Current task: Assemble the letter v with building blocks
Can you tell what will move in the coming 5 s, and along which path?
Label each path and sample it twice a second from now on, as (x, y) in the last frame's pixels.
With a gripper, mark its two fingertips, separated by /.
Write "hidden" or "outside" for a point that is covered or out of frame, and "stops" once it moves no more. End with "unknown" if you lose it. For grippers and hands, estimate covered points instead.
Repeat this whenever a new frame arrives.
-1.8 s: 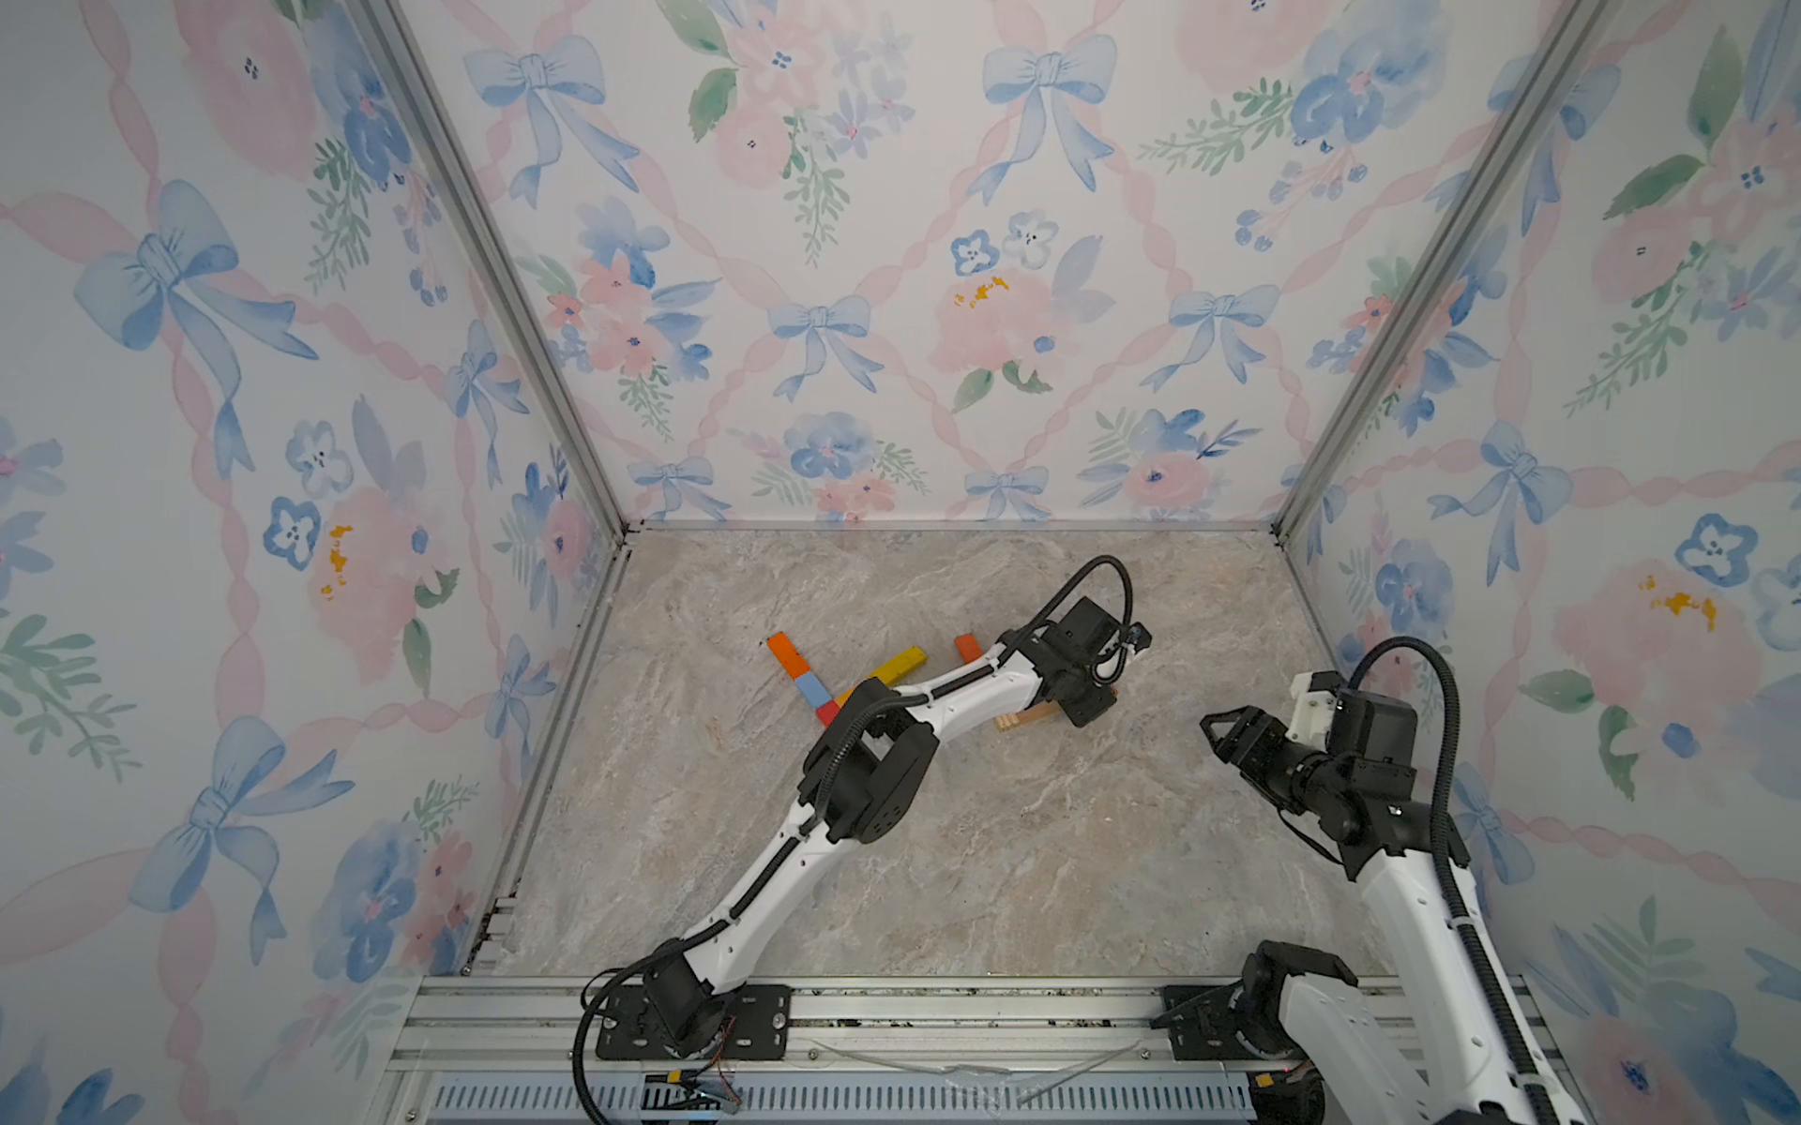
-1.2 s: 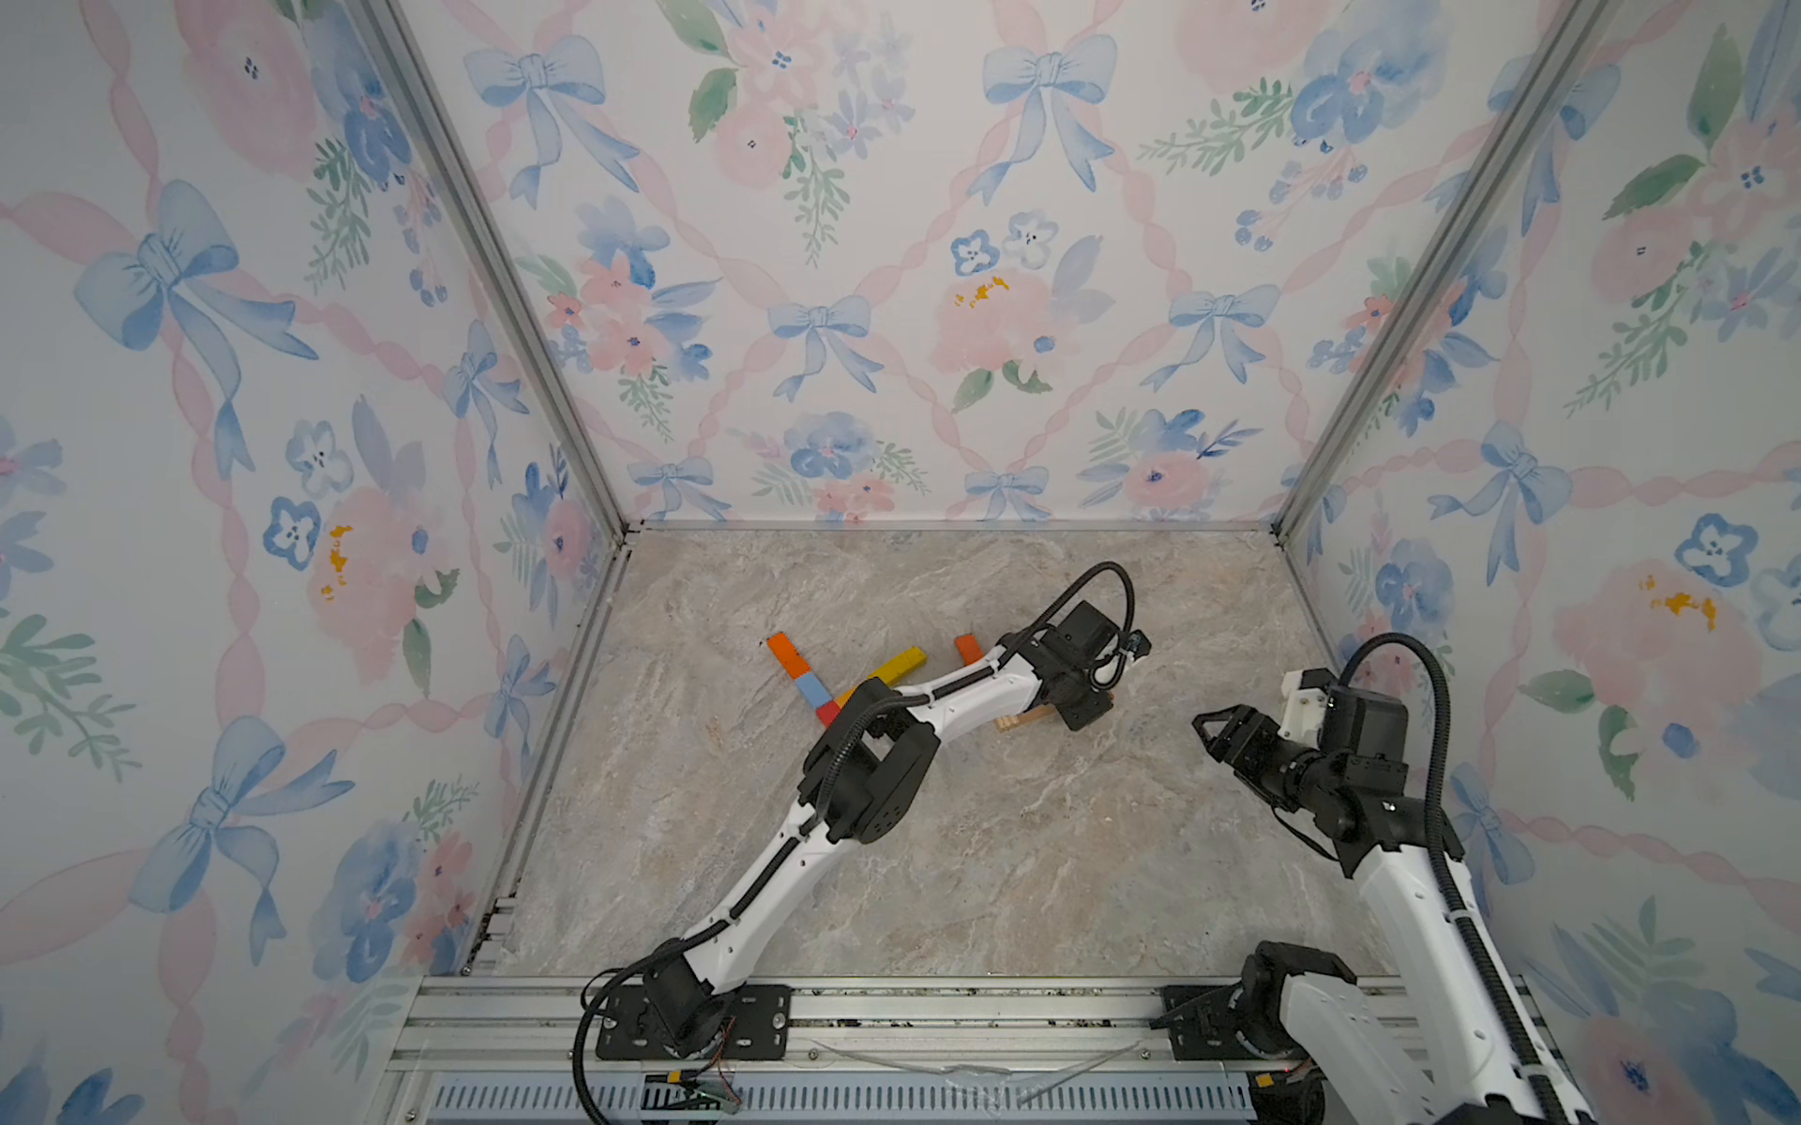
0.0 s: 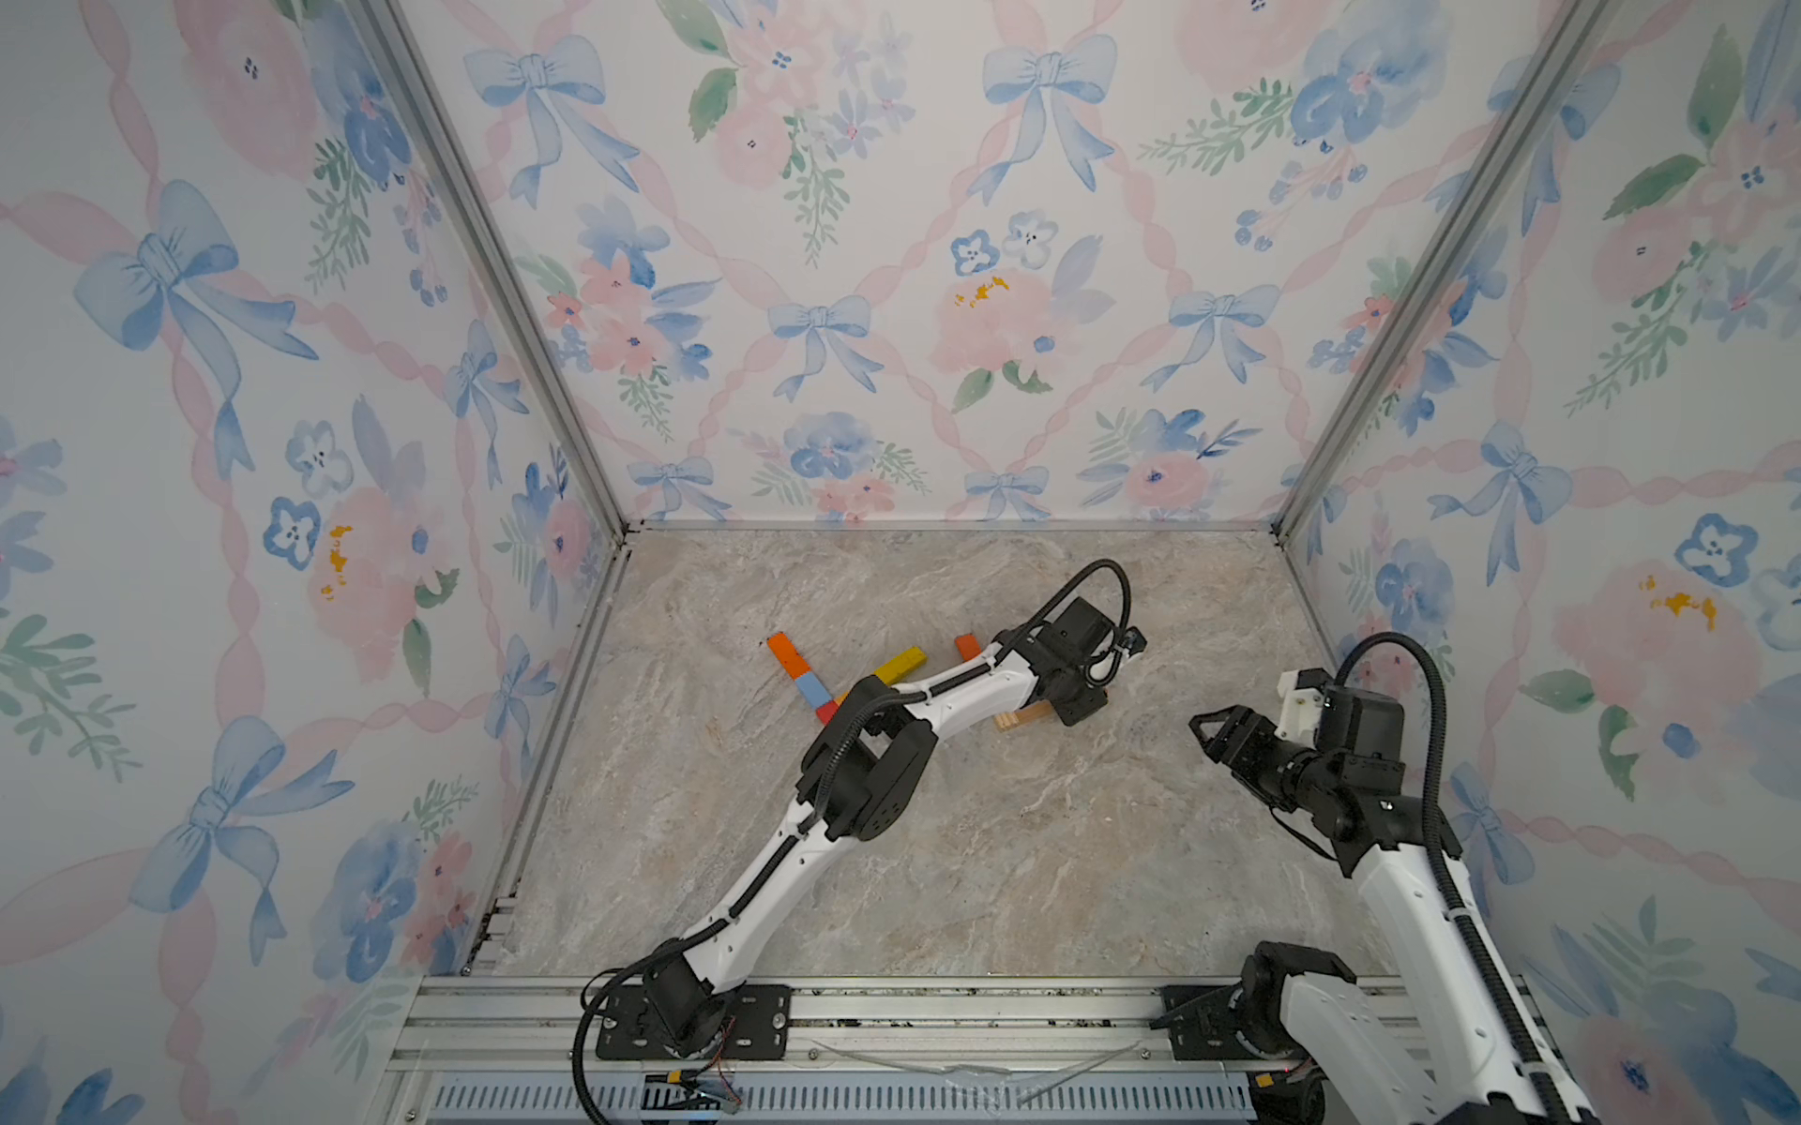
robot's left gripper: (1083, 685)/(1095, 703) (1075, 670)/(1103, 709) (1077, 645)/(1115, 688) (1034, 571)/(1078, 591) (933, 646)/(971, 650) (893, 699)/(928, 697) stops
robot's right gripper: (1192, 722)/(1224, 749) (1191, 722)/(1224, 749) (1188, 723)/(1221, 751) (1155, 709)/(1190, 734) (1136, 677)/(1172, 699) (1116, 663)/(1149, 683) (1090, 655)/(1121, 673) (1094, 649)/(1126, 667) (1089, 654)/(1121, 672) stops

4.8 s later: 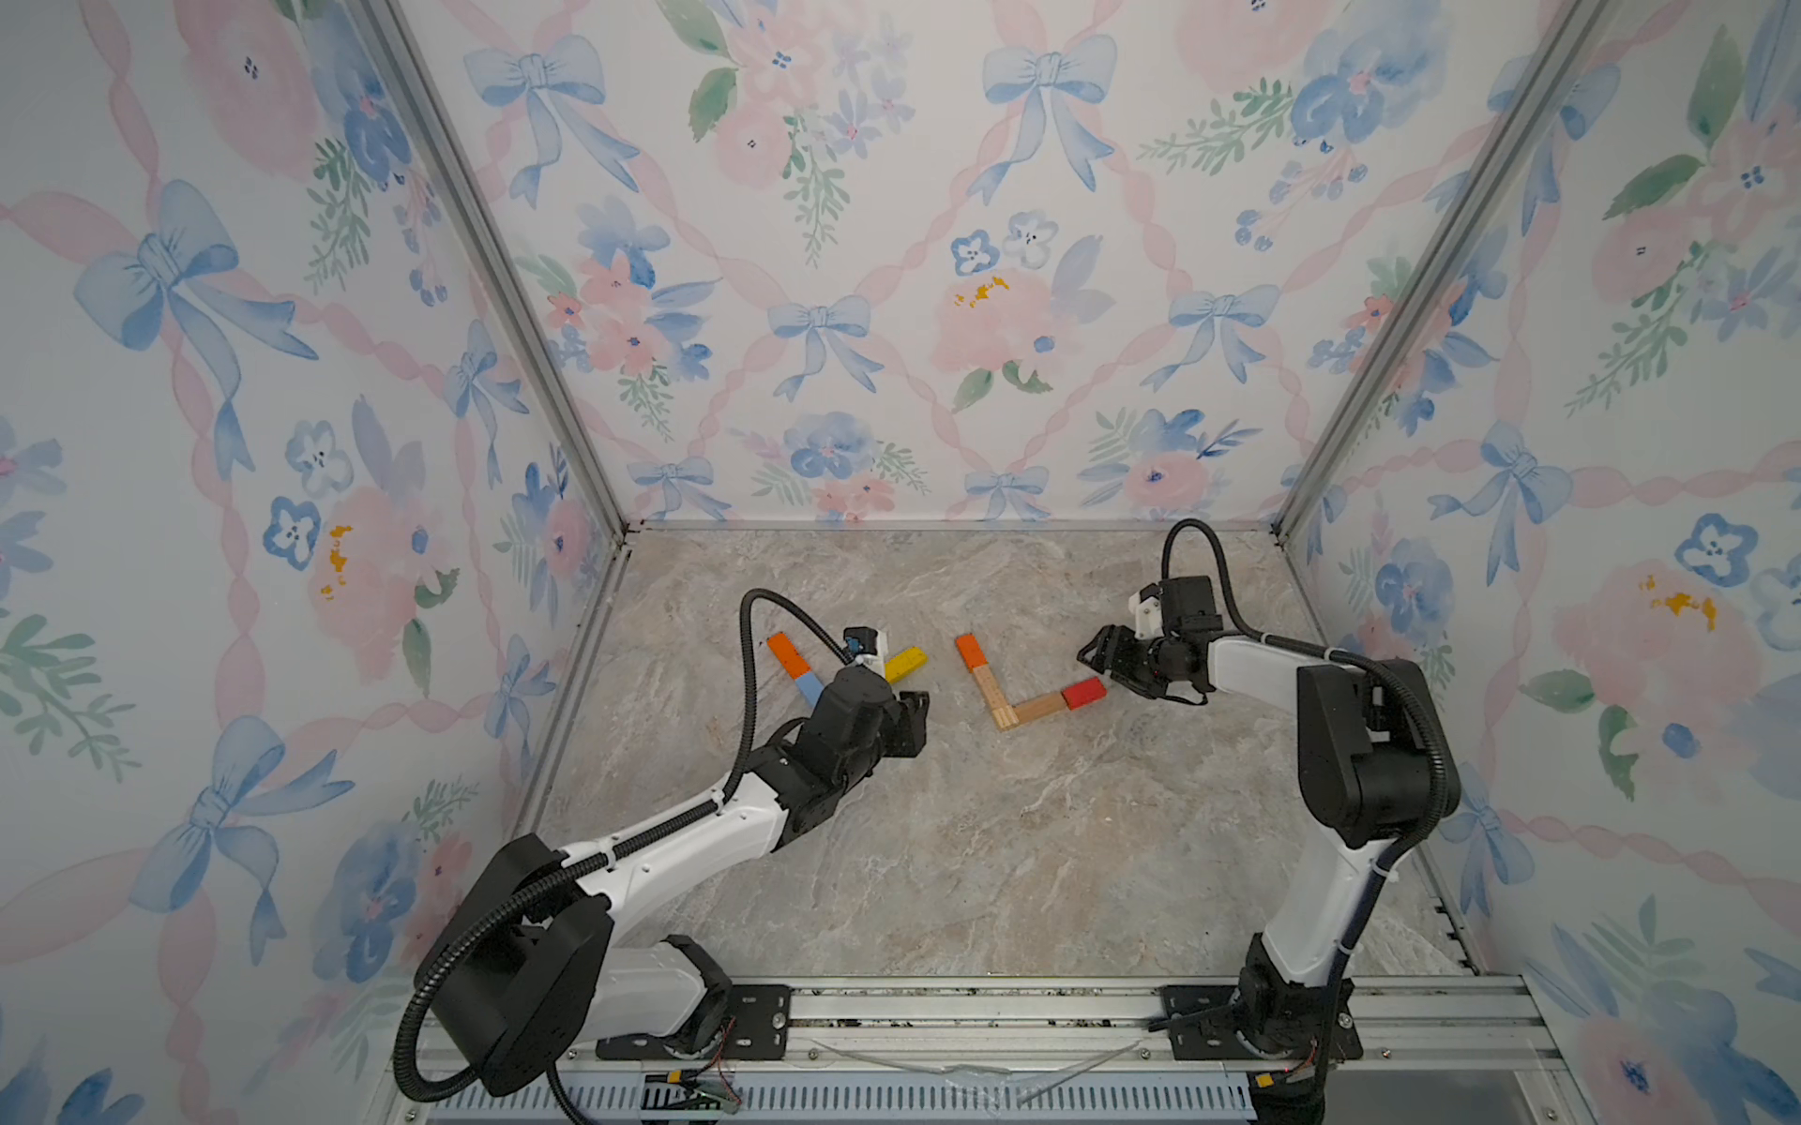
robot's left gripper: (893, 700)/(927, 698) (891, 704)/(925, 703) (890, 706)/(924, 705) (890, 706)/(924, 705) (890, 706)/(924, 705) (890, 706)/(923, 705) (890, 706)/(923, 705) (921, 717)/(930, 717) (966, 727)/(970, 727) (979, 742)/(982, 742) (986, 739)/(989, 738)

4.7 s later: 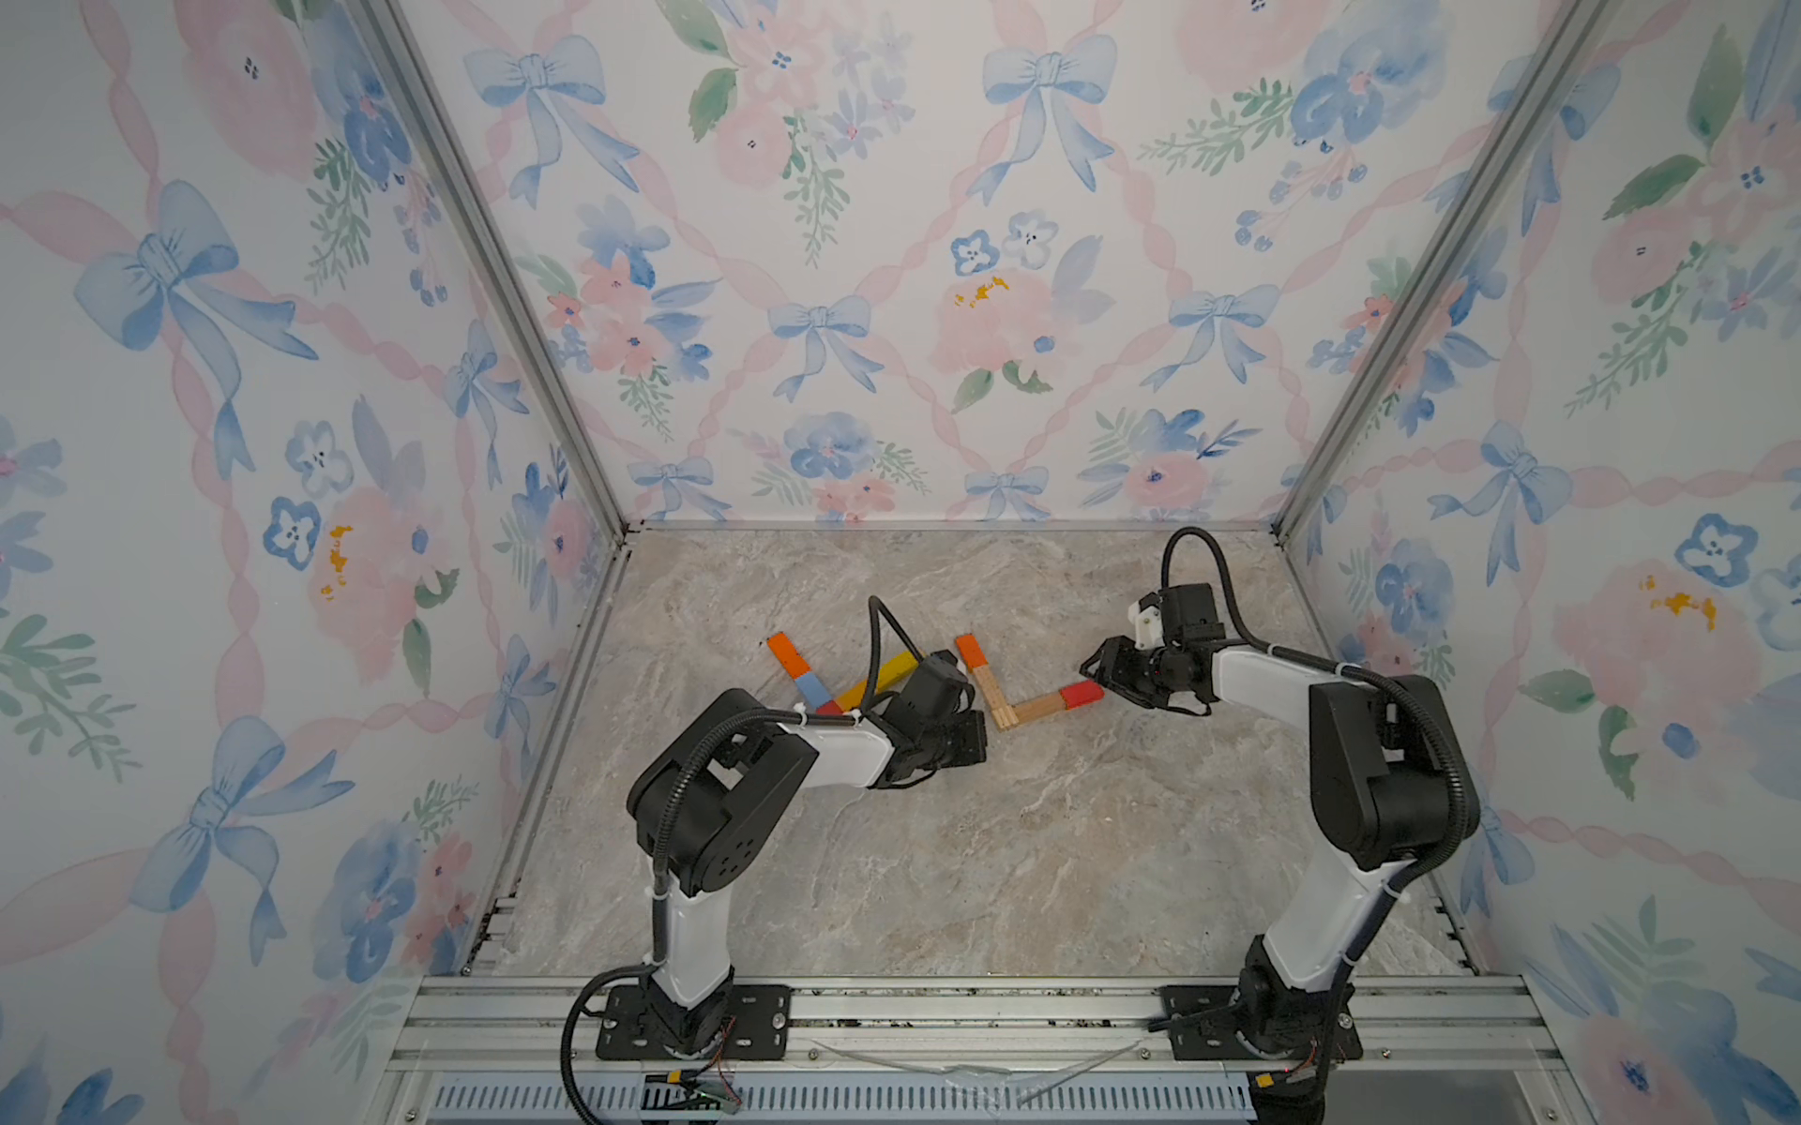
robot's left gripper: (983, 743)/(985, 742) (988, 736)/(991, 736) (991, 733)/(994, 732) (992, 732)/(995, 732) (992, 733)/(995, 732) (995, 731)/(997, 731) (995, 731)/(997, 731) (978, 716)/(981, 715) (943, 678)/(948, 677) (791, 650)/(827, 644) (673, 696)/(747, 670)
robot's right gripper: (1082, 670)/(1108, 683) (1089, 676)/(1116, 691) (1092, 677)/(1118, 691) (1092, 678)/(1118, 692) (1092, 678)/(1118, 692) (1094, 678)/(1120, 693) (1095, 678)/(1122, 693) (1101, 664)/(1129, 681) (1126, 636)/(1157, 655) (1164, 615)/(1207, 633) (1185, 632)/(1251, 647)

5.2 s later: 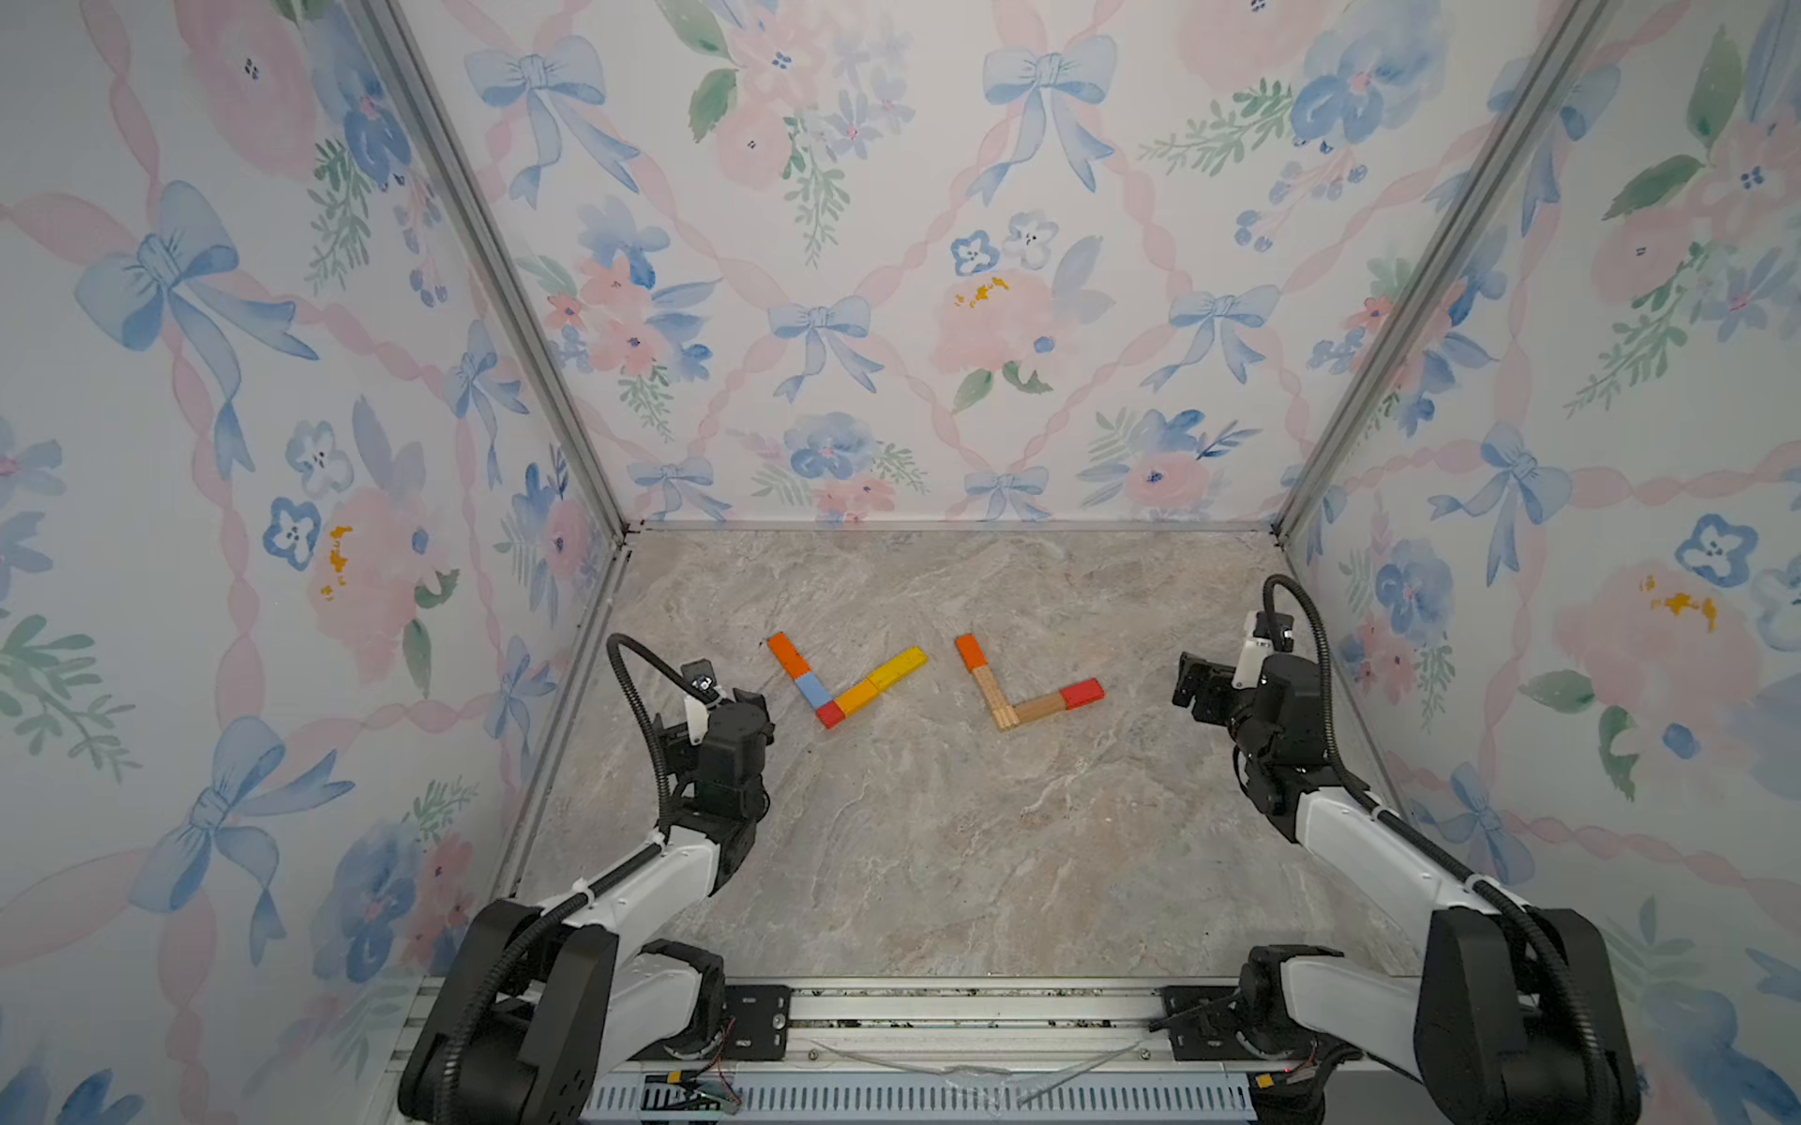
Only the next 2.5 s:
robot's right gripper: (1185, 655)/(1253, 668) (1178, 657)/(1247, 664) (1148, 689)/(1213, 687) (1154, 676)/(1220, 676) stops

